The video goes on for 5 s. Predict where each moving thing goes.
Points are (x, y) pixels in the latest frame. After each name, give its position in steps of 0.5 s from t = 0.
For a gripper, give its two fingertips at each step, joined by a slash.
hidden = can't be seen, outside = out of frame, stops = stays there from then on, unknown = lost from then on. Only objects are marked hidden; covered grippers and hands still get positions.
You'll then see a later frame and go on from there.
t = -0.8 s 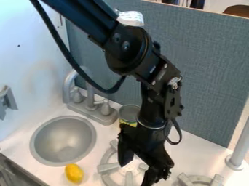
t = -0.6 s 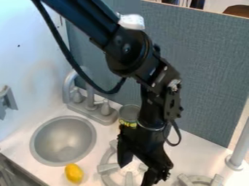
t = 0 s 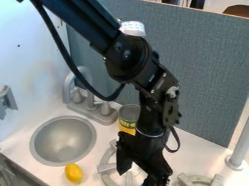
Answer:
blue plastic bottle: (145, 185) (145, 185) (145, 185) (145, 185) (154, 184) (179, 154) (186, 147) (185, 145) (185, 149) (180, 153) (179, 154)
black robot gripper: (120, 174)/(142, 185) (124, 182)/(151, 185) (125, 185)/(151, 185) (130, 185)/(142, 185) (143, 185)/(154, 185) (165, 144)/(176, 151) (175, 138)/(186, 145) (176, 136)/(186, 143) (177, 137)/(186, 143) (173, 141)/(182, 148) (168, 143)/(186, 156)

